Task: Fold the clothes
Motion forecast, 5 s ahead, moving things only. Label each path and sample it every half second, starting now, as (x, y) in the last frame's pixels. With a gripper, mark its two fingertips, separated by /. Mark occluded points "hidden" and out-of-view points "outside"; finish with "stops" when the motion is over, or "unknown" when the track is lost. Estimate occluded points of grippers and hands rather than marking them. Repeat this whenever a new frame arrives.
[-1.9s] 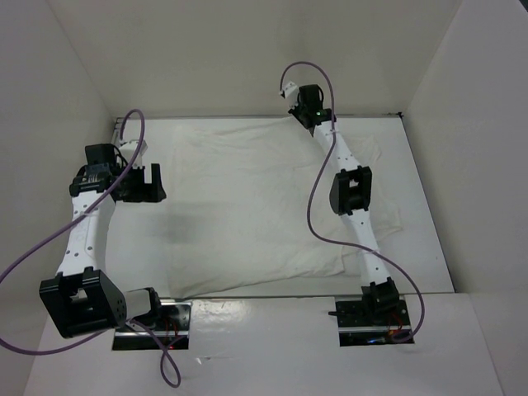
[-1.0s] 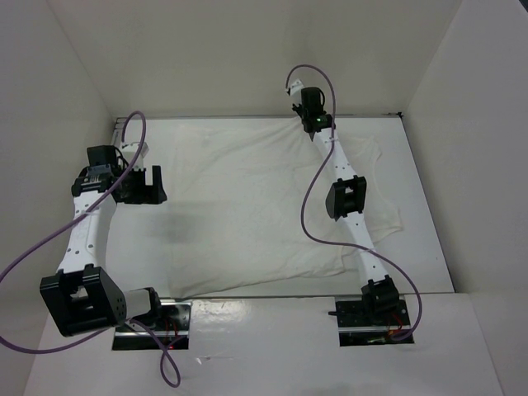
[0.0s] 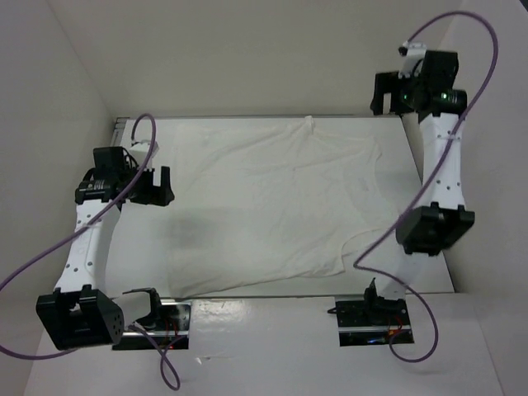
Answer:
white T-shirt: (271, 205) (271, 205) (271, 205) (271, 204) (270, 199) (258, 191) (246, 191) stops
robot's left gripper: (147, 192)/(173, 196) (172, 198)/(195, 206) (176, 206)/(198, 213) (177, 209)/(198, 216) (173, 204)/(195, 211) (169, 210)/(190, 221) (179, 217)/(191, 231) (201, 227)/(206, 239) (186, 177)/(207, 196) (179, 181)/(200, 192) (160, 169)/(181, 177)
robot's right gripper: (368, 109)/(397, 106) (354, 192)/(382, 187) (350, 212)/(375, 207) (346, 219)/(369, 213) (346, 204)/(369, 198) (344, 170)/(366, 165) (325, 146)/(346, 140) (317, 145)/(338, 138) (331, 115)/(356, 109) (317, 171)/(341, 162) (307, 202)/(329, 190)

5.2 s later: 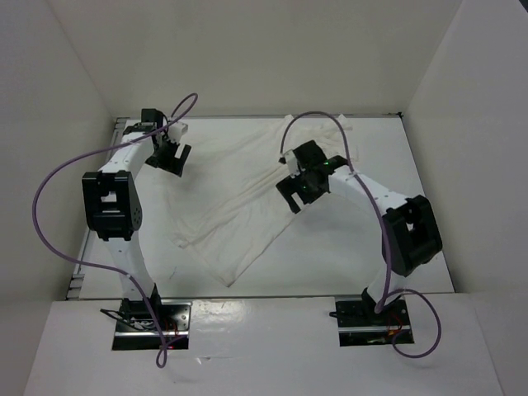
robot's left gripper: (159, 167)/(181, 175) (159, 165)/(180, 172) (161, 169)/(181, 176) (161, 170)/(179, 178) (160, 177)/(179, 186) (167, 193)/(184, 204) (165, 201)/(182, 214) (162, 202)/(180, 212) (162, 202)/(180, 213) (161, 203)/(179, 214) (161, 207)/(179, 220)
robot's right gripper: (292, 210)/(312, 196) (260, 229)/(275, 209) (255, 235)/(269, 215) (260, 241)/(272, 220) (285, 245)/(297, 224) (323, 218)/(340, 200) (293, 232)/(305, 211) (299, 185)/(319, 172) (293, 176)/(313, 166) (290, 164)/(310, 158) (284, 155)/(304, 150)

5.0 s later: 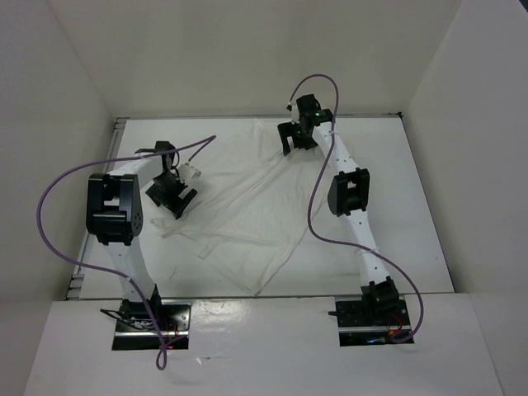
white T-shirt: (248, 196) (251, 201) (251, 207) (250, 207) (250, 206) (250, 206) (250, 206) (254, 207) (263, 210) (268, 211) (269, 211)
robot's left gripper: (161, 207)/(179, 220) (170, 216)/(184, 233) (181, 222)/(191, 241) (200, 223)/(209, 241) (176, 195)/(194, 210) (166, 197)/(187, 201) (164, 198)/(186, 201) (163, 199)/(185, 202) (173, 207)/(195, 212) (172, 211)/(194, 217) (172, 221)/(185, 224)
robot's right gripper: (284, 155)/(304, 150) (276, 156)/(296, 150) (258, 163)/(275, 154) (258, 163)/(275, 153) (278, 155)/(299, 141) (292, 245)/(305, 223) (272, 251)/(281, 227) (292, 249)/(301, 227) (327, 239)/(338, 218) (355, 232)/(369, 213) (353, 212)/(371, 194)

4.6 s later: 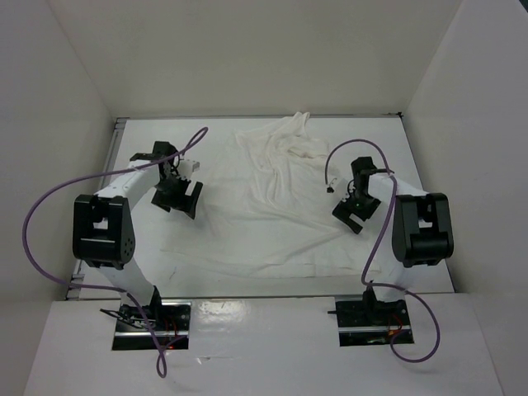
robot's left gripper: (172, 211)/(194, 217) (172, 221)/(184, 225) (172, 221)/(187, 227) (200, 210)/(215, 216) (209, 186)/(224, 192) (223, 176)/(237, 181) (218, 172)/(232, 176) (191, 186)/(206, 188) (175, 190)/(193, 191) (208, 147)/(223, 150) (225, 150)/(239, 153)
robot's right gripper: (356, 232)/(370, 213) (353, 209)/(371, 191) (348, 198)/(369, 182) (328, 214)/(348, 206) (319, 197)/(340, 190) (301, 194)/(320, 186) (313, 188)/(332, 182) (327, 185)/(347, 179) (323, 183)/(344, 177) (306, 148)/(325, 142) (298, 154)/(315, 149)

